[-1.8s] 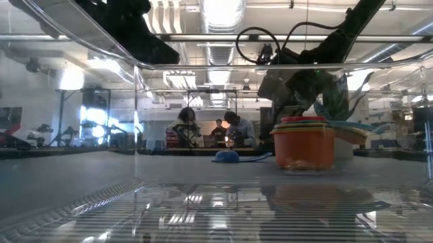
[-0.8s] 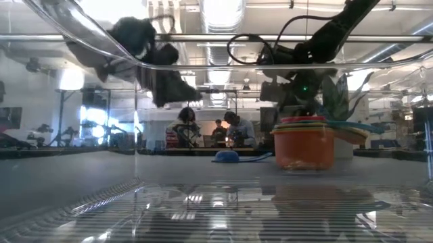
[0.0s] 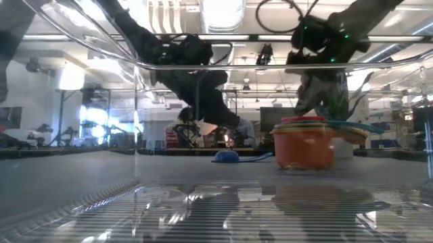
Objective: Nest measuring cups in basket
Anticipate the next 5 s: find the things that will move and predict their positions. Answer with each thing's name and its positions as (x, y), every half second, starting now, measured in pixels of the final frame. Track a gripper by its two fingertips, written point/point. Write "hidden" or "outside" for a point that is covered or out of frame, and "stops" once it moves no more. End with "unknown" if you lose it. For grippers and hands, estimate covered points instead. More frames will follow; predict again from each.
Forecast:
blue measuring spoon: (233, 157) (233, 157) (234, 157) (234, 157) (233, 157) (228, 158) (223, 158) (222, 158) (225, 157) stops
robot's left gripper: (236, 129)/(238, 125) (229, 149)/(231, 146) (227, 151)/(231, 150) (234, 165)/(238, 165) (229, 162)/(232, 161) (226, 137)/(226, 137) (214, 148)/(215, 148) (210, 162)/(212, 164) (211, 162)/(213, 163) (217, 156)/(219, 158) (219, 158)/(222, 160)
robot's right gripper: (296, 113)/(294, 117) (297, 104)/(295, 108) (295, 109)/(294, 114) (293, 108)/(292, 113) (294, 109)/(293, 114) (292, 108)/(291, 112) (290, 106)/(289, 111) (290, 106)/(289, 110) (290, 106)/(289, 111) (290, 107)/(289, 111) (294, 111)/(293, 115)

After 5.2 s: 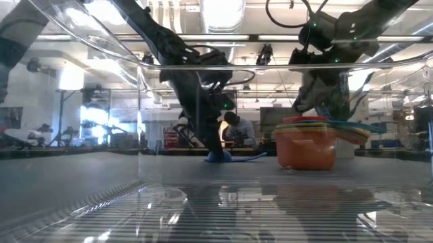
blue measuring spoon: (227, 157) (230, 157) (230, 157) (230, 157) (230, 157) (229, 157) (229, 157) (229, 157) (233, 144) (242, 112) (252, 80)
robot's left gripper: (220, 158)/(222, 159) (222, 148)/(223, 148) (224, 140)/(225, 140) (217, 143)/(218, 142) (204, 152)/(205, 151) (207, 158)/(208, 158) (208, 163)/(209, 163) (209, 166)/(209, 166) (209, 162)/(210, 161) (208, 146)/(208, 144) (210, 134)/(210, 132)
robot's right gripper: (292, 110)/(291, 114) (292, 110)/(291, 114) (293, 110)/(289, 113) (289, 136)/(279, 130) (282, 159)/(271, 150) (268, 160)/(257, 150) (261, 156)/(255, 150) (264, 163)/(258, 157) (260, 157)/(260, 157) (260, 133)/(260, 133) (274, 88)/(274, 88)

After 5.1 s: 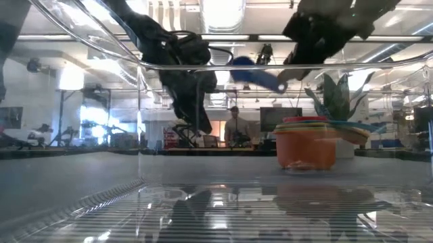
blue measuring spoon: (254, 74) (267, 68) (280, 63) (290, 61) (291, 61) (296, 59) (305, 68) (312, 68) (313, 88) (318, 95) (326, 101)
robot's left gripper: (210, 133)/(211, 131) (215, 130)/(215, 128) (217, 89)/(217, 87) (192, 49)/(192, 46) (151, 20)/(149, 16) (127, 21)/(124, 17) (122, 24)/(119, 20) (130, 15)/(127, 11) (149, 18)/(146, 14) (155, 18)/(151, 14) (155, 19)/(152, 15)
robot's right gripper: (278, 79)/(278, 79) (298, 68)/(298, 68) (310, 62)/(310, 62) (322, 64)/(322, 64) (323, 64)/(323, 64) (331, 54)/(331, 54) (339, 63)/(339, 63) (346, 62)/(346, 62) (350, 77)/(350, 77) (359, 70)/(359, 70) (360, 84)/(360, 85)

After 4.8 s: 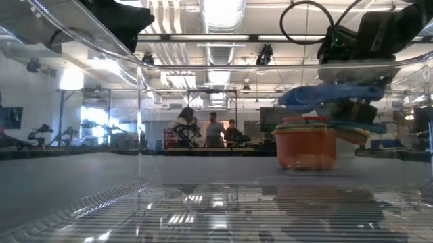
blue measuring spoon: (322, 97) (330, 108) (332, 121) stops
robot's left gripper: (155, 18)/(151, 14) (155, 19)/(152, 15) (155, 20)/(152, 16) (155, 21)/(152, 17) (155, 26)/(151, 22) (178, 42)/(176, 37) (250, 52)/(249, 48) (286, 67)/(286, 67) (301, 85)/(301, 85) (299, 108)/(299, 108) (298, 110)/(298, 110)
robot's right gripper: (358, 83)/(358, 83) (367, 88)/(367, 91) (359, 71)/(355, 87) (333, 81)/(329, 89) (327, 78)/(324, 82) (331, 65)/(328, 68) (362, 49)/(357, 53) (368, 61)/(363, 65) (361, 94)/(356, 97) (364, 101)/(360, 103) (369, 102)/(364, 104)

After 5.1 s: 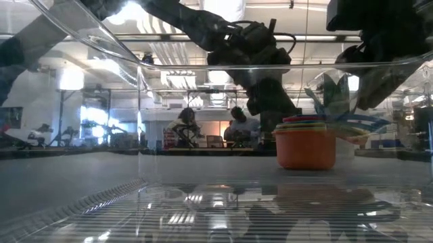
robot's left gripper: (296, 112)/(296, 112) (289, 129)/(289, 129) (297, 124)/(297, 124) (302, 122)/(302, 122) (299, 126)/(299, 126) (298, 125)/(298, 125) (301, 114)/(301, 114) (305, 128)/(305, 128) (308, 131)/(308, 131) stops
robot's right gripper: (370, 103)/(365, 105) (373, 105)/(368, 106) (357, 109)/(353, 109) (364, 127)/(359, 126) (367, 124)/(363, 124) (366, 113)/(362, 112) (366, 104)/(362, 104) (365, 104)/(361, 105) (370, 110)/(365, 110) (370, 111)/(366, 110) (367, 108)/(363, 108)

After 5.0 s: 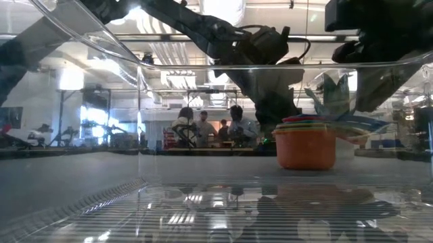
blue measuring spoon: (329, 122) (328, 122) (324, 122) (324, 122) (324, 122) (323, 122) (323, 122) (323, 122) (323, 122) (321, 122) (314, 122)
robot's left gripper: (307, 131)/(307, 131) (309, 129)/(309, 129) (310, 127)/(310, 127) (309, 129)/(309, 129) (296, 128)/(296, 128) (278, 89)/(278, 89) (248, 43)/(248, 43) (198, 37)/(198, 37) (175, 29)/(175, 29) (176, 35)/(176, 35) (176, 35)/(176, 35)
robot's right gripper: (367, 108)/(363, 108) (378, 134)/(374, 132) (369, 130)/(365, 128) (371, 126)/(367, 124) (372, 116)/(367, 115) (372, 100)/(364, 100) (375, 95)/(358, 95) (352, 103)/(338, 102) (343, 105)/(321, 108) (350, 122)/(323, 123) (346, 145)/(320, 141)

